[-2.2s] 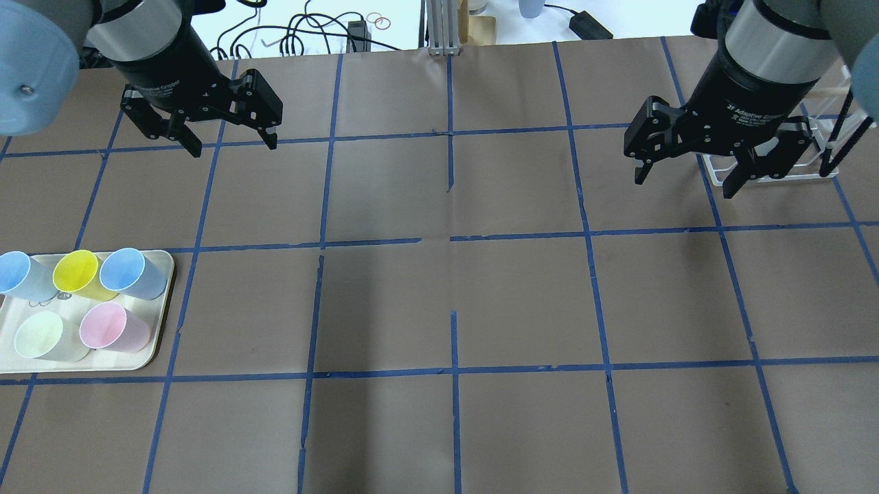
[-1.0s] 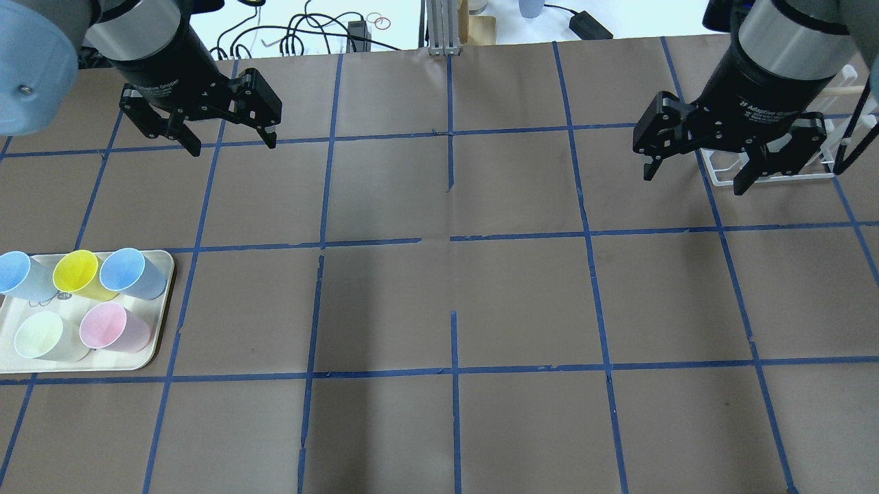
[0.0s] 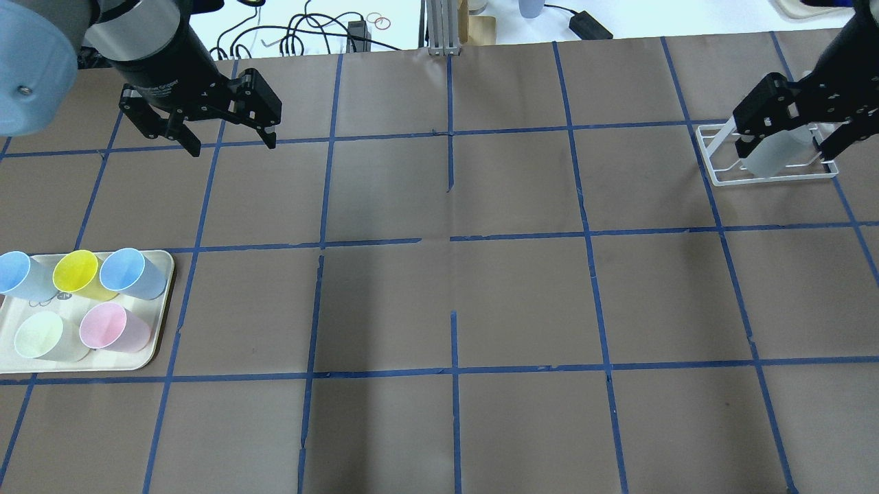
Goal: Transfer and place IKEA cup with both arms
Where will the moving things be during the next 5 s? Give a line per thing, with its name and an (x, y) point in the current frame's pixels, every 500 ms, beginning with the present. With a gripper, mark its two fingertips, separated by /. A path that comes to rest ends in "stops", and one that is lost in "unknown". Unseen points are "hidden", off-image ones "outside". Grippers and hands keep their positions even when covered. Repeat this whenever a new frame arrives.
robot's right gripper: (740, 151)/(820, 153) (788, 149)/(853, 131) (816, 159)/(861, 129) (812, 158)/(847, 125) (795, 156)/(829, 124) (787, 156)/(820, 124) (777, 155)/(808, 124) (774, 153)/(806, 122) (771, 155)/(803, 125) (770, 158)/(801, 128) (775, 155)/(798, 133)

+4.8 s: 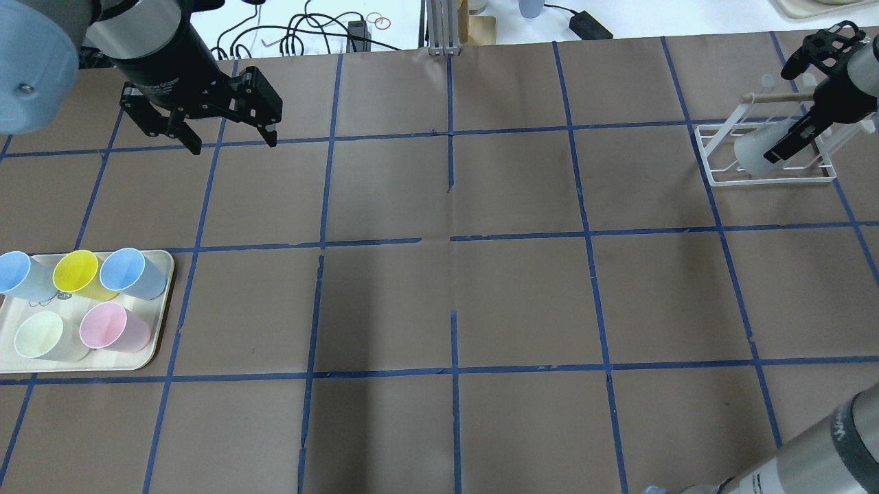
white plastic cup: (768, 145) (770, 144) (769, 141) (771, 137) (777, 126) (781, 127) (790, 127) (806, 123) (767, 119) (687, 107) (576, 85)
robot's left gripper: (202, 149)/(271, 141) (202, 148)/(271, 141) (202, 148)/(271, 141) (202, 148)/(271, 141) (202, 149)/(271, 141) (203, 149)/(272, 142) (198, 149)/(266, 147) (180, 163)/(245, 150) (183, 177)/(236, 147) (230, 173)/(263, 131) (300, 146)/(313, 91)
robot's right gripper: (773, 156)/(797, 133) (777, 154)/(800, 131) (775, 150)/(799, 127) (777, 145)/(801, 122) (784, 133)/(810, 110) (786, 136)/(812, 114) (799, 132)/(827, 109) (818, 129)/(848, 105) (812, 126)/(843, 102) (657, 112)/(690, 105) (498, 77)/(530, 92)

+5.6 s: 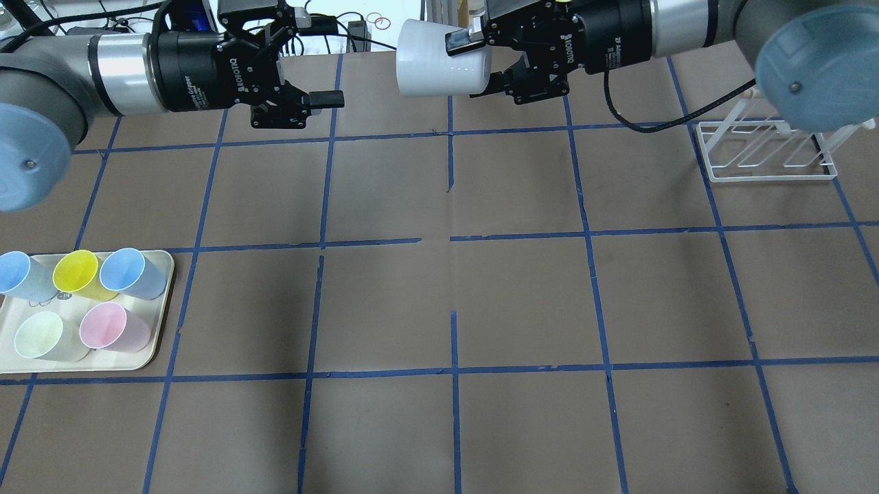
white plastic cup: (442, 59) (432, 59) (426, 61) (419, 63) (414, 65) (408, 70) (407, 70) (360, 92) (254, 143) (136, 194) (31, 243)
robot's left gripper: (347, 96)/(343, 27) (374, 76)/(370, 2) (390, 72)/outside (407, 71)/(408, 7) (409, 56)/(410, 22) (409, 42)/(409, 36) (409, 42)/(409, 38) (401, 67)/(402, 63) (307, 134)/(308, 132) (157, 182)/(160, 182) (25, 236)/(27, 236)
robot's right gripper: (447, 51)/(467, 90) (440, 50)/(454, 95) (434, 51)/(448, 95) (424, 54)/(438, 99) (423, 53)/(437, 98) (422, 51)/(436, 94) (431, 39)/(447, 96) (503, 16)/(515, 80) (552, 89)/(585, 136) (608, 153)/(668, 182) (615, 193)/(694, 206)

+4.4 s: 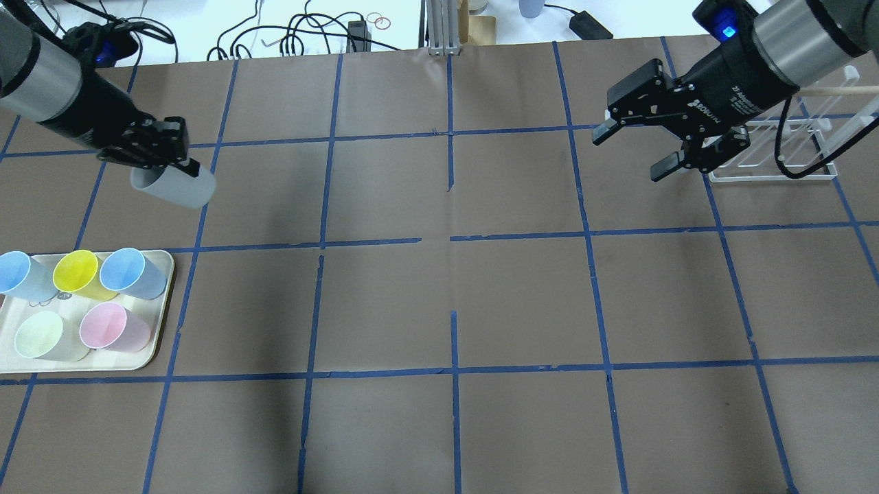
white plastic cup: (174, 181) (42, 231) (0, 274) hidden hidden (0, 339) stops
robot's left gripper: (195, 171)/(197, 170) (54, 221)/(56, 221) outside outside (2, 328)/(4, 328) (3, 329)/(13, 329) outside/(17, 321) outside outside outside/(57, 221) (97, 212)/(169, 213)
robot's right gripper: (596, 141)/(649, 175) (617, 186)/(693, 201) (610, 202)/(689, 216) (626, 201)/(704, 212) (634, 199)/(712, 211) stops

